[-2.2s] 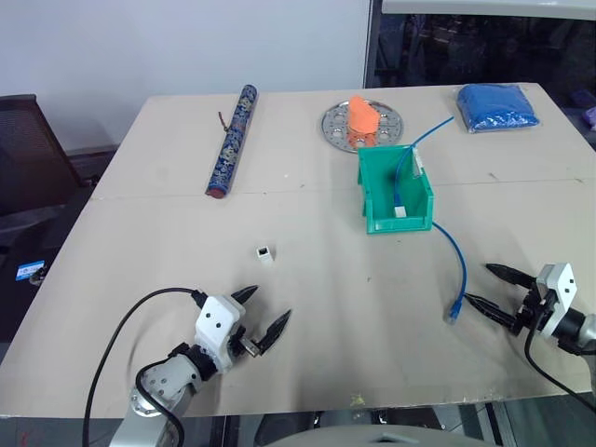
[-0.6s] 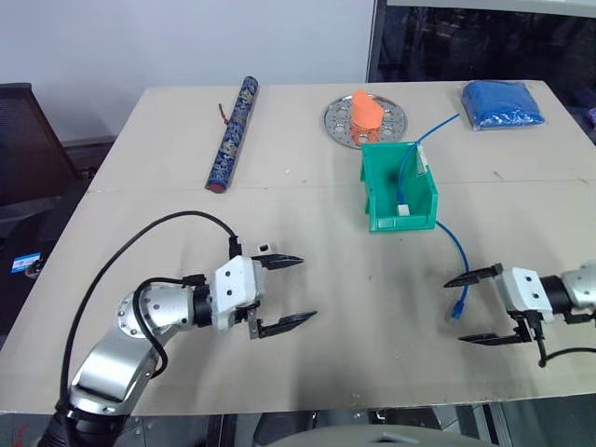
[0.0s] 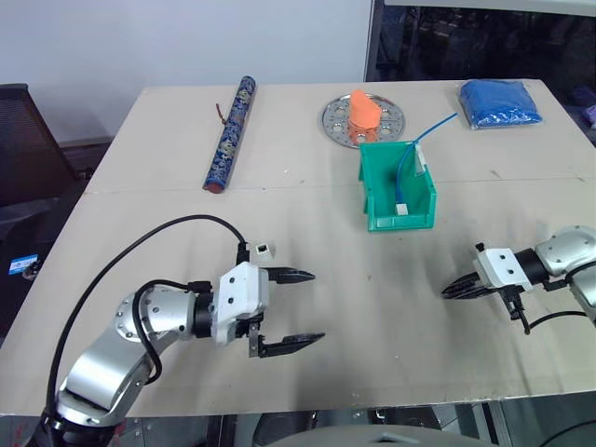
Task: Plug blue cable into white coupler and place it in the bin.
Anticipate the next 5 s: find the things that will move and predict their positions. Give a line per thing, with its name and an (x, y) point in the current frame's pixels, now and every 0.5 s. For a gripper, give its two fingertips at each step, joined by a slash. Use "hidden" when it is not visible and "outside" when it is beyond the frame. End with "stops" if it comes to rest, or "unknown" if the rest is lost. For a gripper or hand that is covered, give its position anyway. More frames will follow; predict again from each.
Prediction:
blue network cable: hidden (492, 266) (492, 266) (482, 267) (446, 259) (426, 252) (426, 252) (424, 251) (444, 220) (450, 196) (462, 185)
left gripper: (316, 277)/(325, 334) (314, 277)/(323, 334) (315, 277)/(323, 336) (313, 276)/(323, 333) (299, 266)/(311, 316) (321, 255)/(333, 297) (364, 251)/(373, 284) (373, 264)/(374, 268) (397, 238)/(399, 243) (403, 219)/(406, 223) (379, 216)/(390, 232)
right gripper: (441, 292)/(443, 297) (433, 293)/(434, 298) (444, 282)/(452, 302) (435, 281)/(442, 297) (393, 264)/(396, 285) (407, 255)/(402, 288) (454, 260)/(439, 300) (455, 258)/(440, 303) (433, 240)/(419, 263) (418, 216)/(411, 221) (422, 205)/(417, 208)

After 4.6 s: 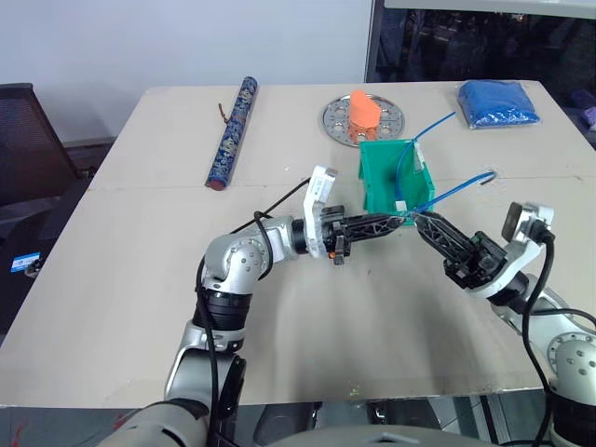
blue network cable: (450, 193) (465, 183) (476, 180) (471, 188) (471, 185) (470, 180) (443, 183) (414, 199) (401, 212) (393, 214) (378, 214)
white coupler: hidden hidden hidden (264, 251) (264, 251) (269, 243) (326, 254) (363, 276) (364, 284) stops
left gripper: (403, 217)/(406, 220) (373, 216)/(386, 235) (319, 214)/(347, 242) (248, 236)/(290, 248) (248, 246)/(287, 250) (261, 238)/(285, 240) (327, 251)/(333, 260) (367, 271)/(367, 286) (367, 279)/(365, 294) stops
right gripper: (416, 211)/(411, 214) (423, 203)/(418, 206) (429, 201)/(424, 204) (425, 214)/(419, 218) (424, 211)/(419, 215) (423, 207)/(418, 211) (396, 228)/(391, 234) (374, 258)/(373, 266) (370, 270)/(371, 279) (367, 273)/(370, 283) (362, 272)/(364, 282)

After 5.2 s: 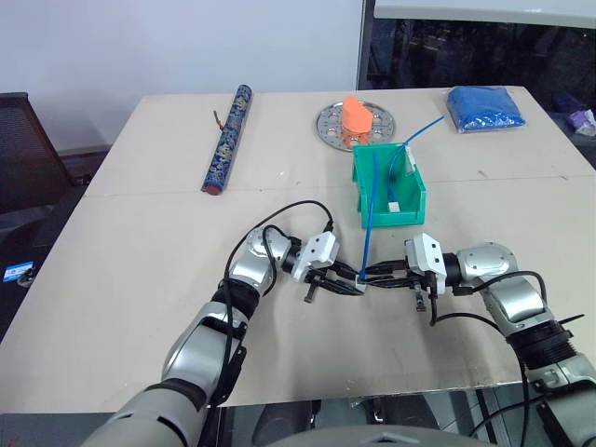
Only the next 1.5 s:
blue network cable: (371, 214) (374, 219) (359, 222) (410, 119)
white coupler: (360, 284) (361, 286) (356, 286) (387, 190)
left gripper: (364, 278)/(363, 294) (365, 279)/(364, 295) (357, 251)/(355, 293) (322, 188)/(351, 219)
right gripper: (359, 271)/(361, 281) (361, 272)/(362, 283) (357, 267)/(356, 277) (390, 170)/(387, 177)

